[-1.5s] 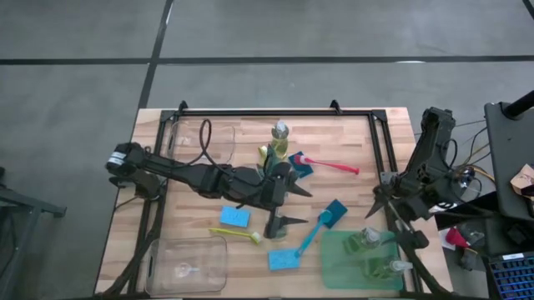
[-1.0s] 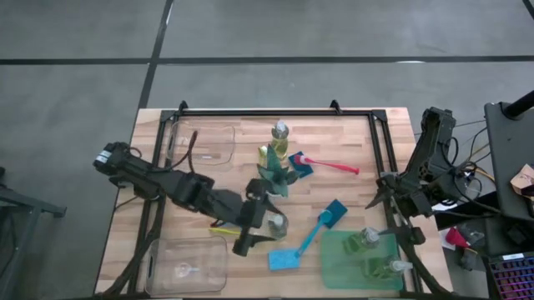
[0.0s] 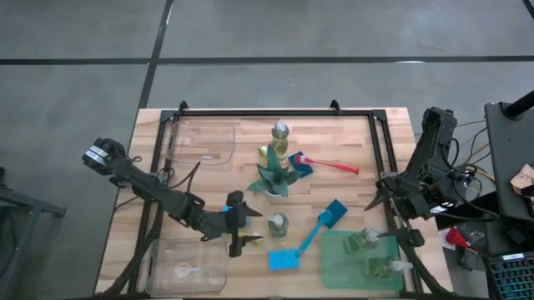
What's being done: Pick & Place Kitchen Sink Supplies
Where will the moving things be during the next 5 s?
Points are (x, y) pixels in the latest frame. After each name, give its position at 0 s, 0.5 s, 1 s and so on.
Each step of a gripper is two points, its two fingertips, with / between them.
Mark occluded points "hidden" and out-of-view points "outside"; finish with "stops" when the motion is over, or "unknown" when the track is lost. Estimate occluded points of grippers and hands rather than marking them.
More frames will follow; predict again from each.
yellow soap bottle: (278, 226) (278, 226) (278, 226) (278, 226) (282, 225) (295, 230) (320, 242) (340, 248) (345, 251) (346, 254) (343, 257)
robot's left gripper: (261, 215)/(262, 235) (262, 212)/(264, 231) (272, 215)/(273, 235) (281, 215)/(283, 235) (285, 218)/(286, 233) (299, 221)/(299, 238) (329, 236)/(326, 254) (351, 243)/(346, 260) (356, 255)/(350, 271) (359, 253)/(352, 269) (354, 254)/(348, 268)

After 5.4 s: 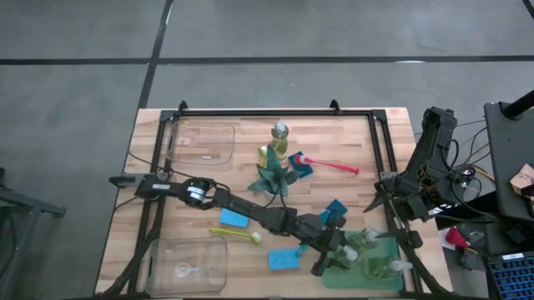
robot's left gripper: (354, 253)/(348, 268) (355, 249)/(348, 270) (347, 245)/(337, 266) (325, 209)/(318, 231) (277, 142)/(282, 164) (249, 121)/(258, 138) (249, 119)/(258, 134) (264, 125)/(271, 140) (272, 125)/(279, 141) (279, 128)/(284, 144) (281, 130)/(285, 140)

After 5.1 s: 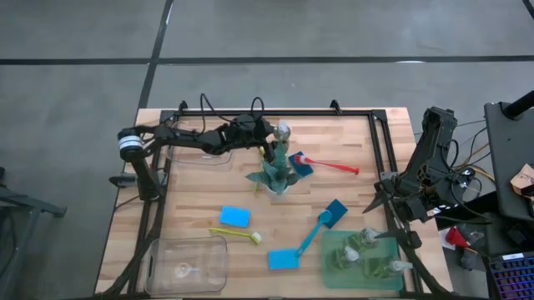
yellow soap bottle: (281, 138) (279, 124) (277, 141) (283, 162) (301, 175) (318, 186) (327, 191) (326, 195) (325, 198) (339, 211) (347, 219)
robot's left gripper: (281, 129)/(285, 139) (277, 110)/(281, 122) (267, 113)/(268, 128) (278, 157)/(274, 174) (302, 166)/(300, 181) (326, 174)/(322, 189) (331, 179)/(327, 195) (330, 181)/(326, 196) (330, 186)/(324, 203) (324, 179)/(316, 200) (319, 181)/(311, 201)
robot's right gripper: (374, 237)/(363, 214) (375, 237)/(363, 214) (374, 237)/(363, 214) (373, 235)/(363, 211) (363, 208)/(358, 184) (354, 202)/(349, 178) (338, 202)/(334, 180) (322, 207)/(318, 184) (314, 209)/(310, 190) (332, 219)/(325, 205) (337, 224)/(331, 209)

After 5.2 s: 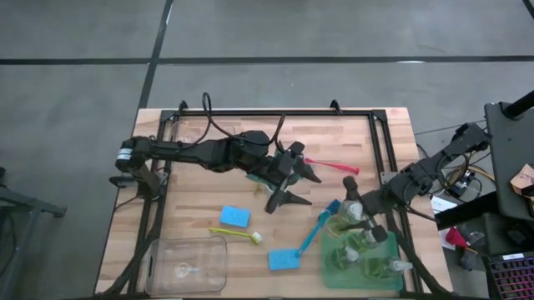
yellow soap bottle: (345, 219) (349, 225) (350, 228) (350, 226) (350, 223) (350, 218) (349, 216) (349, 224) (348, 229) (352, 230) (356, 229)
robot's right gripper: (339, 230)/(331, 216) (342, 240)/(333, 227) (348, 238)/(339, 225) (345, 239)/(335, 227) (348, 234)/(339, 221) (349, 226)/(339, 214) (349, 229)/(339, 219) (348, 239)/(336, 230) (349, 245)/(336, 238) (353, 247)/(340, 241) (354, 238)/(341, 232)

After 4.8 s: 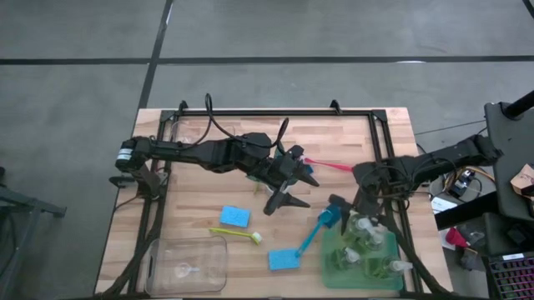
yellow soap bottle: (357, 229) (355, 228) (354, 227) (352, 227) (350, 231) (348, 233) (345, 235) stops
robot's left gripper: (317, 186)/(309, 206) (317, 186)/(309, 206) (316, 188)/(308, 208) (316, 190)/(308, 211) (316, 191)/(308, 211) (316, 191)/(307, 211) (316, 191)/(307, 211) (315, 192)/(307, 212) (310, 188)/(301, 209) (299, 183)/(291, 203) (299, 185)/(291, 205)
robot's right gripper: (355, 242)/(342, 236) (361, 237)/(348, 232) (353, 239)/(340, 235) (356, 242)/(343, 240) (355, 243)/(342, 241) (349, 244)/(336, 242) (347, 245)/(329, 241) (351, 244)/(329, 239) (354, 233)/(331, 225) (364, 234)/(341, 226) (352, 241)/(329, 235)

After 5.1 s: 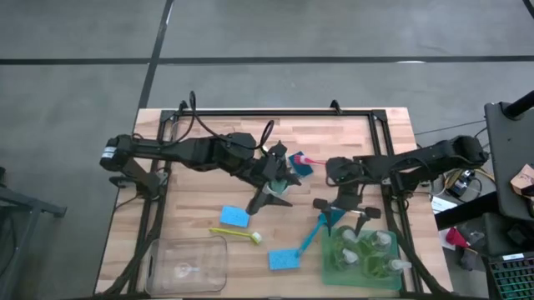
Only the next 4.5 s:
robot's left gripper: (299, 185)/(292, 205) (301, 184)/(293, 204) (301, 184)/(293, 204) (301, 184)/(293, 204) (300, 184)/(293, 204) (292, 184)/(284, 204) (283, 192)/(276, 208) (252, 178)/(251, 186) (244, 180)/(244, 185) (241, 199)/(239, 203)
robot's right gripper: (353, 242)/(330, 237) (360, 243)/(337, 241) (364, 243)/(341, 242) (373, 242)/(349, 241) (349, 229)/(328, 216) (324, 202)/(314, 183) (321, 194)/(316, 182) (317, 183)/(315, 175) (313, 177)/(313, 176) (307, 179)/(307, 178)

